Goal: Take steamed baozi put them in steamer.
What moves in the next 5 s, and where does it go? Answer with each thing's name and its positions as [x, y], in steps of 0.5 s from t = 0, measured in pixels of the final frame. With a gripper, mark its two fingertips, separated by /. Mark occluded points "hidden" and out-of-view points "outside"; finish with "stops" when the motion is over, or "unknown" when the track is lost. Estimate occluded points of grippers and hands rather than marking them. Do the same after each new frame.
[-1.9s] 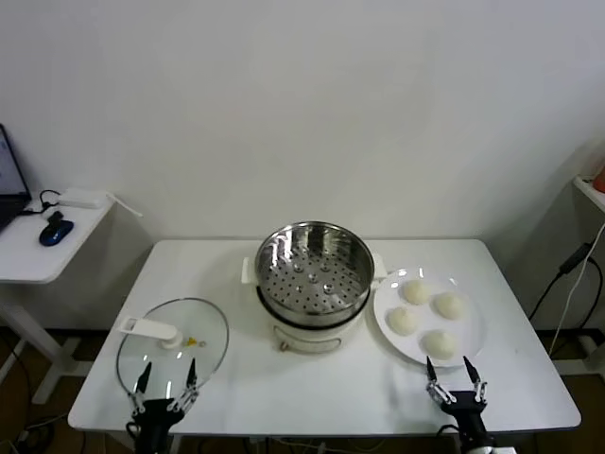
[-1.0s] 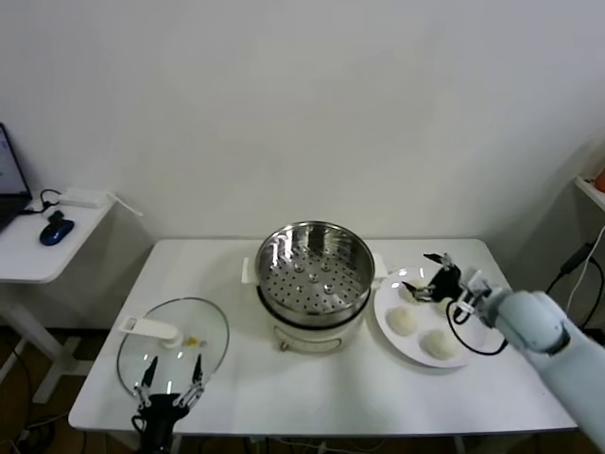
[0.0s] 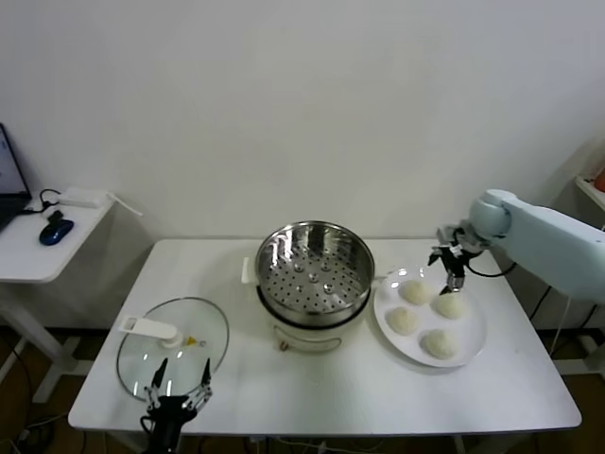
white baozi: [416, 291] [416, 291] [416, 282] [416, 272] [416, 263] [367, 228] [325, 234] [315, 250] [313, 256] stops
robot's right gripper: [429, 264]/[439, 293] [419, 274]/[428, 301] [418, 276]/[425, 301] [421, 270]/[427, 292] [409, 235]/[418, 258] [351, 211]/[370, 233] [313, 223]/[338, 237] [303, 239]/[327, 251] [299, 236]/[327, 253] [327, 221]/[358, 241] [388, 244]/[410, 275]

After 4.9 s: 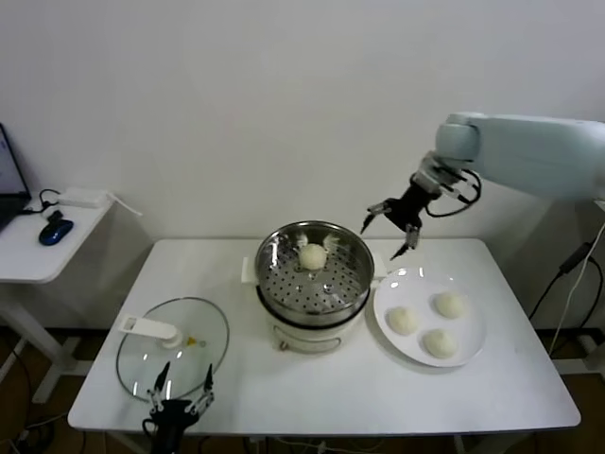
white baozi: [403, 321] [403, 321] [403, 321] [403, 321] [403, 320] [399, 294] [382, 251] [311, 237] [286, 261] [285, 270] [285, 277]
robot's right gripper: [374, 236]/[400, 265] [420, 278]/[431, 310] [417, 299]/[423, 329] [409, 301]/[413, 329] [406, 307]/[408, 327] [412, 283]/[416, 303] [379, 232]/[383, 252] [310, 224]/[313, 244] [290, 248]/[292, 268] [287, 259]/[291, 282] [307, 234]/[314, 263]

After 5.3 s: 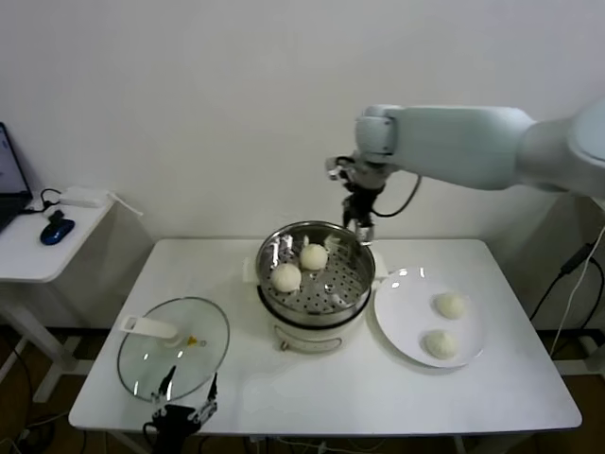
white baozi: [440, 343] [440, 343] [440, 343] [436, 326] [433, 308] [408, 286] [351, 257] [319, 288] [314, 292] [310, 297] [309, 298]
robot's right gripper: [359, 228]/[369, 257] [428, 275]/[442, 305] [439, 313]/[454, 344] [438, 326]/[451, 355] [438, 319]/[448, 338] [409, 248]/[426, 268] [338, 247]/[362, 260] [306, 279]/[330, 285] [294, 291]/[324, 297] [330, 260]/[366, 272] [406, 238]/[429, 267]

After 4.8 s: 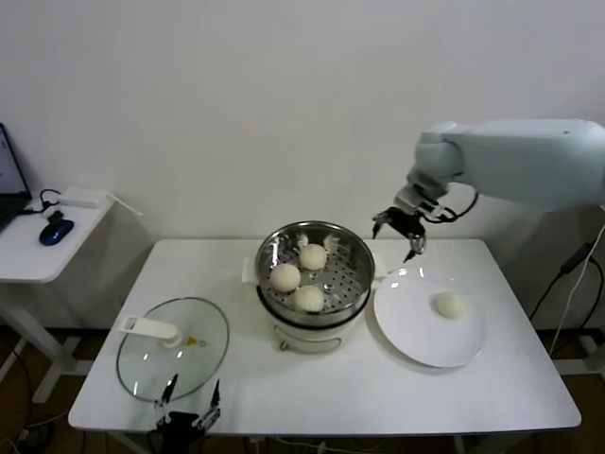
white baozi: [450, 305] [450, 305] [450, 305] [450, 305] [450, 304] [449, 282] [399, 240] [354, 253] [344, 271] stops
robot's left gripper: [177, 370]/[218, 375] [178, 371]/[218, 377] [178, 377]/[218, 383] [179, 381]/[218, 387] [178, 381]/[218, 388] [178, 380]/[218, 387] [179, 375]/[219, 383] [176, 372]/[216, 379] stops
robot's right gripper: [378, 235]/[407, 260] [437, 255]/[453, 286] [452, 276]/[462, 307] [455, 285]/[463, 315] [455, 290]/[461, 311] [454, 273]/[459, 290] [409, 230]/[412, 249] [363, 240]/[364, 259] [352, 260]/[353, 278] [353, 239]/[353, 271] [375, 201]/[367, 234]

